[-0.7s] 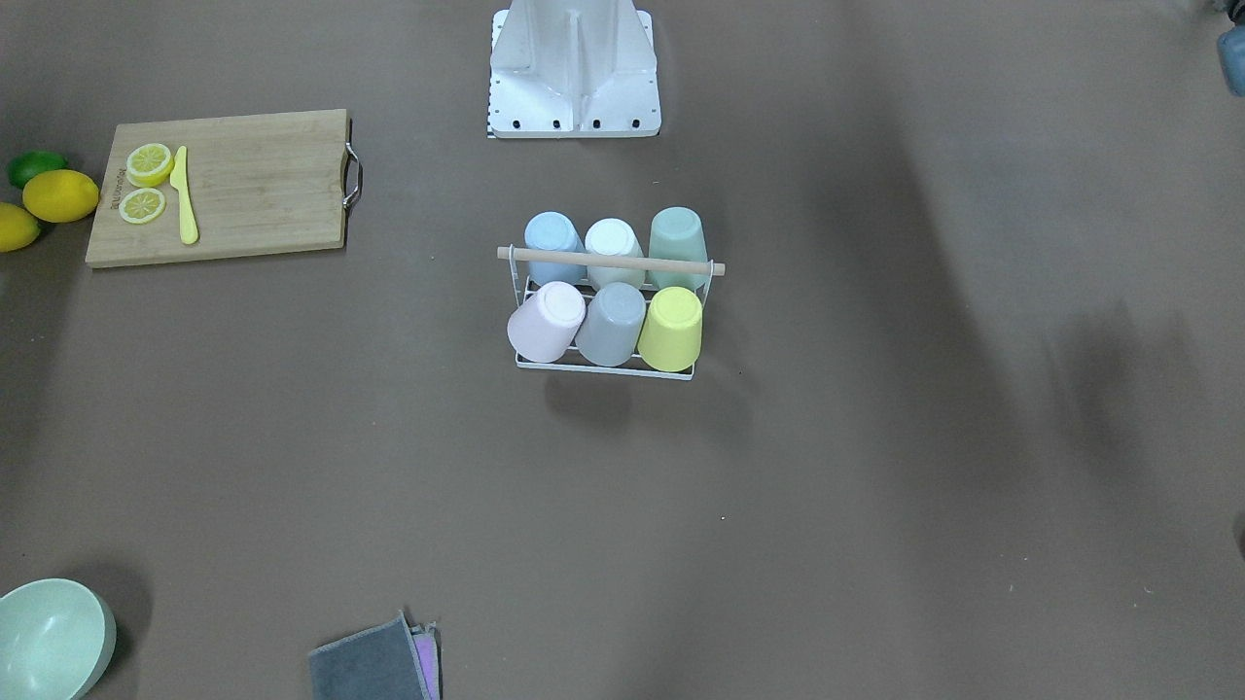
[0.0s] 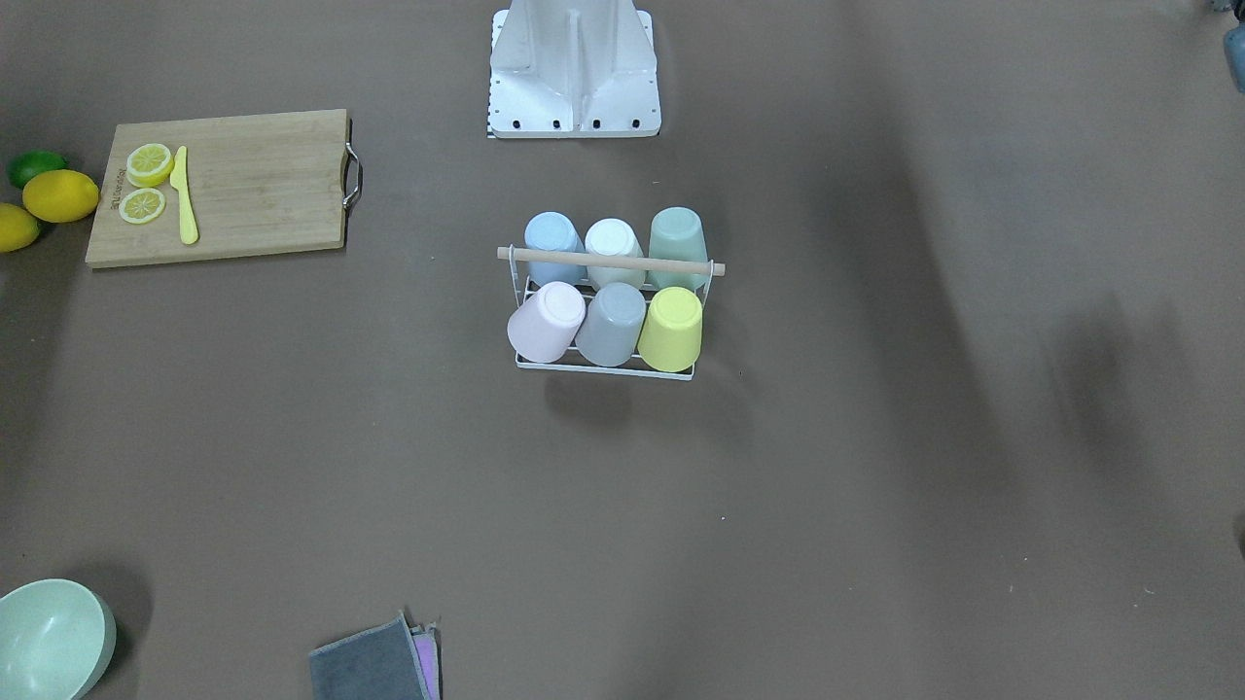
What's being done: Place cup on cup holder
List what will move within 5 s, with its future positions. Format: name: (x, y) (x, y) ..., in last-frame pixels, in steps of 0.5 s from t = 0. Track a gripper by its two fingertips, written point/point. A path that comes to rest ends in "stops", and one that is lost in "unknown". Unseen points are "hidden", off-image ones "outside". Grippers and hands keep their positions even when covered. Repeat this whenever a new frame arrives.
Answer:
robot's left gripper: outside outside/(1242, 220) outside/(1235, 233) outside/(1235, 235) outside/(1235, 233) outside/(1235, 229) outside/(1235, 225) outside/(1229, 210) outside/(1232, 194) outside outside

